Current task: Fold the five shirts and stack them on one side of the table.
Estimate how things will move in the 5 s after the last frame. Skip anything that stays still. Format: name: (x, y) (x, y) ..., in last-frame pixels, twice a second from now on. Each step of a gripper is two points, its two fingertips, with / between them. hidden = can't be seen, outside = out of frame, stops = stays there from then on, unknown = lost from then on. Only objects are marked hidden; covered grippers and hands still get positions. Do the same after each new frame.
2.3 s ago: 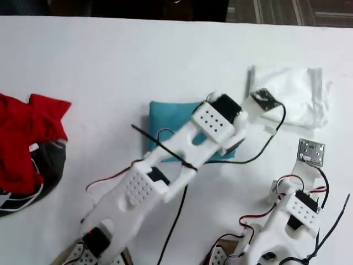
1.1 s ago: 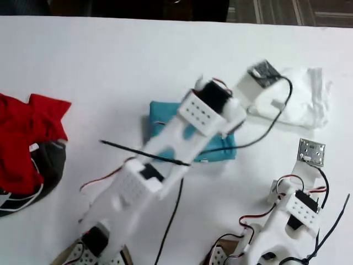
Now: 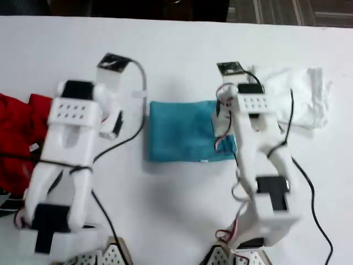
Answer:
folded teal shirt: (192, 131) (189, 130) (189, 130) (205, 125) (246, 103) (271, 88) (289, 91) (295, 92) stops
left gripper: (114, 130)/(106, 125) (77, 136)/(70, 132) (71, 132)/(63, 129) (71, 132)/(63, 129) (71, 134)/(64, 130) (74, 139)/(67, 135) (74, 139)/(67, 135) (74, 139)/(67, 135) (74, 140)/(67, 136) (74, 141)/(67, 137) (70, 141)/(60, 137)
right gripper: (222, 124)/(238, 118) (216, 129)/(234, 123) (217, 127)/(224, 125) (233, 120)/(239, 118) (272, 97)/(278, 97) (294, 83)/(300, 84) (313, 94)/(319, 96) (318, 98)/(327, 100) (305, 97)/(317, 98) (266, 100)/(278, 97) (260, 95)/(271, 94)

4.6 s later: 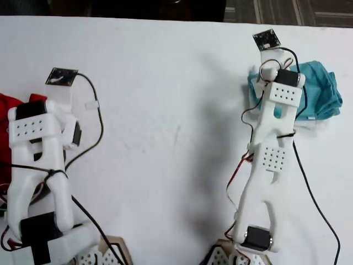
red shirt: (23, 138) (23, 138) (23, 138) (23, 136) (29, 128) (68, 129) (89, 132) (109, 135) (130, 137) (127, 134) (124, 131)
left gripper: (74, 141)/(67, 137) (70, 141)/(58, 137) (28, 159)/(8, 163) (21, 160)/(10, 163) (23, 138)/(18, 139) (109, 104)/(103, 100) (131, 129)/(125, 125) (152, 155)/(147, 149) (174, 180)/(169, 174) (157, 169)/(152, 159) (139, 159)/(134, 144)
right gripper: (259, 100)/(270, 97) (260, 94)/(271, 93) (269, 78)/(281, 78) (274, 76)/(286, 75) (261, 123)/(272, 121) (243, 173)/(253, 171) (243, 175)/(253, 173) (243, 177)/(252, 174) (242, 178)/(252, 176) (251, 179)/(261, 178) (261, 181)/(270, 180)

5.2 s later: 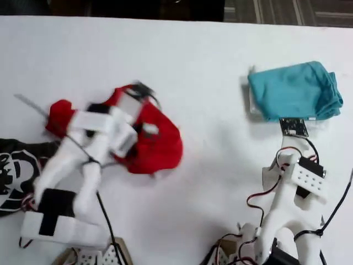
red shirt: (123, 130) (123, 130) (123, 130) (120, 129) (111, 128) (93, 141) (85, 148) (95, 132) (109, 112) (127, 93) (162, 136)
left gripper: (132, 155)/(127, 139) (139, 163)/(134, 151) (145, 171)/(141, 164) (132, 158)/(127, 153) (94, 139)/(90, 134) (49, 174)/(44, 169) (34, 183)/(30, 178) (44, 164)/(40, 159) (59, 141)/(54, 136) (71, 122)/(66, 117) (99, 171)/(94, 166)
right gripper: (264, 181)/(274, 181) (264, 179)/(273, 179) (263, 178)/(273, 178) (255, 170)/(265, 169) (231, 144)/(243, 141) (169, 113)/(184, 105) (131, 118)/(143, 108) (151, 102)/(160, 94) (183, 79)/(190, 74) (228, 66)/(234, 63) (223, 151)/(229, 147)

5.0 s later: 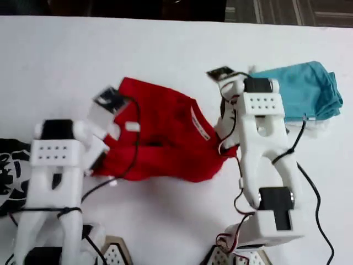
red shirt: (162, 136) (168, 137) (172, 140) (166, 135) (160, 128) (157, 125) (154, 123) stops
left gripper: (99, 171)/(94, 166) (110, 175)/(97, 160) (123, 165)/(108, 147) (124, 131)/(113, 117) (121, 118)/(110, 106) (120, 127)/(105, 112) (119, 135)/(101, 118) (119, 180)/(104, 161) (123, 186)/(108, 171) (119, 182)/(111, 175) (114, 175)/(110, 170)
right gripper: (223, 151)/(229, 147) (248, 139)/(254, 136) (257, 136)/(268, 130) (257, 144)/(271, 136) (258, 150)/(272, 143) (257, 152)/(271, 145) (256, 155)/(270, 147) (256, 155)/(270, 147) (256, 155)/(270, 147) (256, 155)/(270, 147) (254, 157)/(269, 150)

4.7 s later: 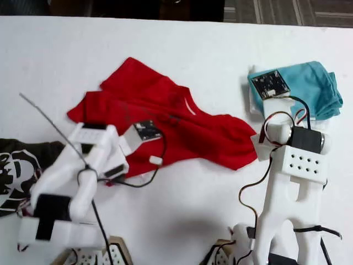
red shirt: (154, 123) (154, 123) (155, 120) (153, 115) (151, 112) (153, 114) (156, 119) (160, 124) (159, 125) (156, 125) (156, 125)
left gripper: (115, 181)/(111, 176) (113, 171)/(109, 166) (103, 159)/(99, 154) (95, 147)/(91, 143) (91, 139)/(87, 135) (89, 137)/(85, 133) (89, 137)/(85, 133) (89, 137)/(85, 133) (91, 143)/(87, 138) (94, 149)/(90, 145) (92, 152)/(88, 147)
right gripper: (256, 155)/(270, 147) (253, 158)/(268, 151) (226, 172)/(241, 161) (208, 174)/(223, 161) (209, 163)/(218, 154) (214, 165)/(219, 160) (214, 181)/(221, 175) (214, 197)/(222, 190) (215, 193)/(222, 186) (216, 184)/(222, 178) (223, 170)/(229, 165)

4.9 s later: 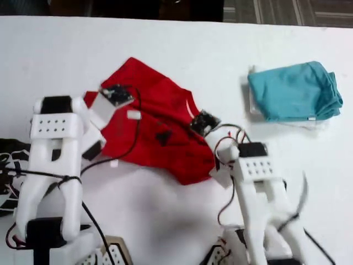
red shirt: (154, 124) (163, 129) (171, 134) (182, 146) (194, 175) (180, 153) (174, 132) (169, 128) (168, 132) (169, 142) (174, 151)
left gripper: (96, 154)/(92, 150) (76, 142)/(71, 137) (56, 129)/(51, 125) (34, 123)/(29, 119) (21, 133)/(15, 129) (59, 104)/(53, 100) (94, 69)/(89, 65) (88, 67)/(84, 63) (94, 78)/(90, 74) (103, 91)/(99, 87) (102, 121)/(98, 117)
right gripper: (216, 176)/(221, 172) (251, 145)/(260, 139) (286, 113)/(298, 107) (318, 104)/(333, 98) (329, 150)/(344, 148) (294, 81)/(308, 74) (249, 62)/(256, 58) (236, 60)/(242, 56) (228, 69)/(235, 65) (231, 91)/(237, 87) (230, 124)/(237, 120)

